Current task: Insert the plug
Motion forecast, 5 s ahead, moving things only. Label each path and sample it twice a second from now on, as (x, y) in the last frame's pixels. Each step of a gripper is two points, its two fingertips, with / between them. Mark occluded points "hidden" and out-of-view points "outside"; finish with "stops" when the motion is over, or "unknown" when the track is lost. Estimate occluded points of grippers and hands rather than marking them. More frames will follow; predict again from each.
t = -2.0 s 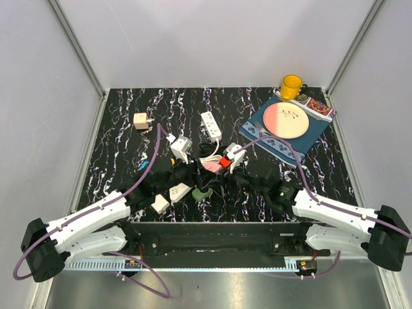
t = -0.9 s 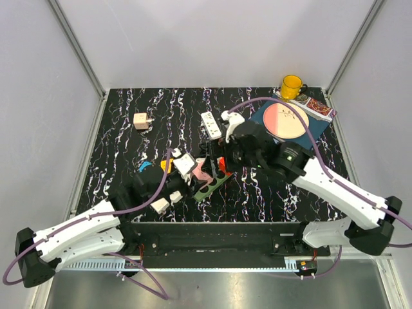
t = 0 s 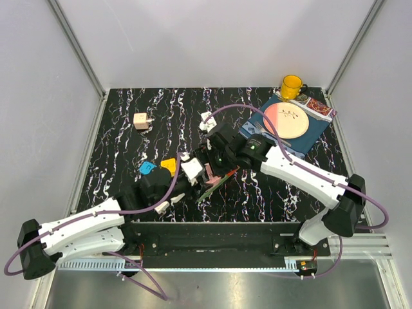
pink cube adapter: (211, 174) (222, 177) (237, 175) (250, 171) (248, 170) (223, 176) (217, 177) (213, 177) stops
robot's left gripper: (204, 170)/(213, 182) (202, 170)/(212, 183) (191, 176)/(210, 187) (194, 188)/(212, 197) (201, 189)/(219, 197) (167, 161)/(188, 167) (136, 156)/(161, 159) (133, 155)/(158, 158) stops
robot's right gripper: (198, 179)/(216, 172) (199, 180)/(213, 174) (233, 170)/(248, 167) (241, 169)/(256, 166) (241, 167)/(255, 162) (218, 175)/(229, 167) (208, 177)/(219, 169) stops

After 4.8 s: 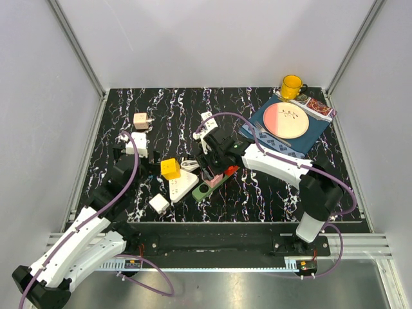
robot's right gripper: (205, 178)/(216, 170) (206, 180)/(217, 172) (206, 180)/(216, 171) (207, 181)/(217, 173) (206, 181)/(217, 173) (205, 181)/(216, 173) (203, 182)/(219, 171) (208, 188)/(222, 177) (204, 183)/(219, 172) stops

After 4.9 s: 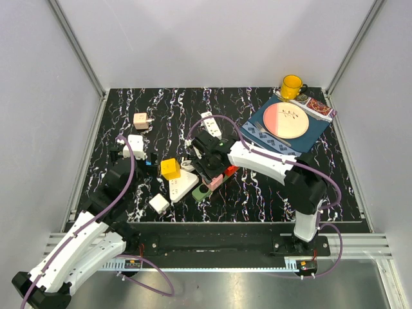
pink cube adapter: (213, 180) (213, 180) (213, 180) (212, 179) (212, 179) (213, 179) (216, 178) (220, 176) stops
robot's left gripper: (128, 155)/(153, 157) (128, 156)/(153, 157) (129, 156)/(154, 157) (142, 156)/(165, 161) (179, 178)/(197, 188) (196, 187)/(209, 196) (207, 193)/(213, 197) (236, 181)/(248, 190) (200, 167)/(218, 176) (153, 149)/(177, 153) (139, 153)/(163, 158)
robot's right gripper: (207, 184)/(218, 175) (209, 186)/(219, 177) (207, 183)/(218, 174) (205, 171)/(223, 161) (242, 156)/(264, 152) (246, 159)/(269, 155) (253, 157)/(276, 154) (257, 156)/(281, 153) (237, 169)/(256, 161) (220, 185)/(234, 173) (217, 181)/(230, 168)

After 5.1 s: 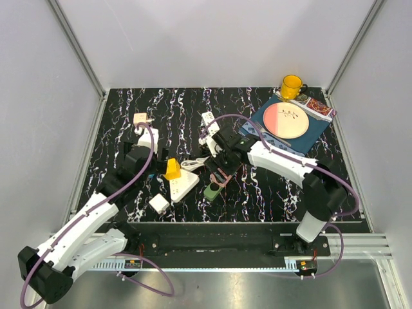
pink cube adapter: (221, 177) (221, 177) (221, 177) hidden hidden hidden (249, 182) (249, 182) (249, 182) (249, 182) hidden
red cube adapter: hidden (234, 162) (234, 161) (235, 160) (237, 158) (245, 158) (249, 158) hidden (249, 158) stops
green power strip: (223, 178) (223, 178) (223, 178) (223, 178) (227, 178) (240, 182) (248, 183) stops
yellow cube adapter: (171, 169) (171, 169) (171, 169) (171, 169) (171, 169) (171, 169) (171, 169) hidden (182, 172) stops
white triangular power strip: (182, 184) (182, 184) (182, 184) (182, 184) (182, 184) (182, 184) (185, 183) (193, 179) (198, 177) stops
robot's left gripper: (138, 153)/(162, 157) (135, 152)/(160, 155) (134, 151)/(159, 154) (118, 152)/(144, 151) (113, 153)/(139, 149) (148, 166)/(171, 167) (170, 191)/(189, 193) (195, 191)/(213, 194) (195, 172)/(214, 174) (148, 169)/(169, 164) (135, 163)/(157, 160)
robot's right gripper: (218, 181)/(229, 170) (219, 181)/(228, 171) (218, 183)/(230, 171) (200, 190)/(212, 170) (201, 196)/(211, 177) (228, 184)/(242, 167) (228, 175)/(248, 161) (236, 174)/(257, 162) (234, 177)/(255, 165) (224, 183)/(242, 170) (224, 185)/(242, 171)

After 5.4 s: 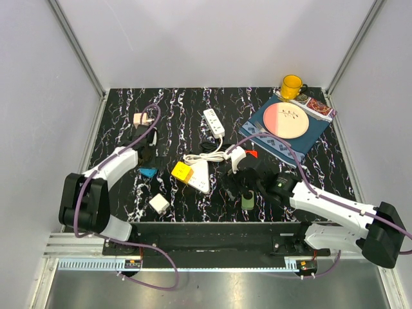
peach cube adapter: (141, 121) (141, 121) (142, 122) (142, 122) (144, 126) (156, 126) (176, 132) (196, 150) (205, 156) (209, 156) (213, 157)
robot's left gripper: (139, 167)/(160, 168) (138, 161)/(159, 161) (133, 124)/(153, 121) (132, 122)/(150, 119) (135, 121)/(151, 120) (141, 123)/(157, 121) (171, 133)/(186, 140) (190, 147)/(202, 163) (202, 152)/(211, 171) (202, 149)/(213, 170) (190, 146)/(207, 165)
robot's right gripper: (224, 188)/(241, 174) (224, 189)/(241, 175) (224, 189)/(241, 175) (224, 190)/(241, 177) (224, 191)/(241, 178) (223, 189)/(240, 177) (212, 173)/(230, 163) (213, 158)/(230, 156) (206, 157)/(220, 160) (207, 158)/(215, 160) (213, 160)/(221, 155)

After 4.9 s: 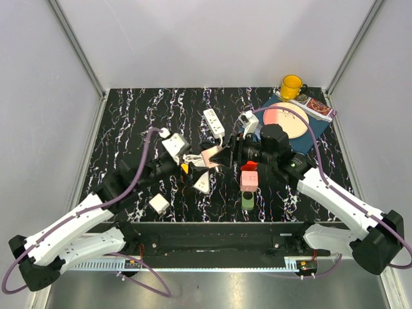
peach cube adapter: (212, 156) (218, 159) (215, 170) (213, 177) (217, 179) (219, 180) (217, 180) (211, 177) (198, 170) hidden hidden
robot's left gripper: (192, 146)/(209, 166) (191, 144)/(210, 155) (196, 150)/(213, 165) (198, 157)/(206, 183) (210, 165)/(216, 188) (215, 171)/(220, 189) (216, 175)/(219, 188) (213, 175)/(215, 189) (191, 167)/(201, 177) (171, 165)/(184, 171) (170, 168)/(183, 174)
robot's right gripper: (212, 159)/(220, 156) (215, 163)/(223, 155) (213, 176)/(216, 164) (215, 185)/(215, 171) (217, 187)/(216, 172) (217, 187)/(216, 172) (217, 187)/(216, 172) (216, 187)/(214, 172) (210, 179)/(216, 160) (207, 183)/(221, 176) (189, 200)/(203, 193)

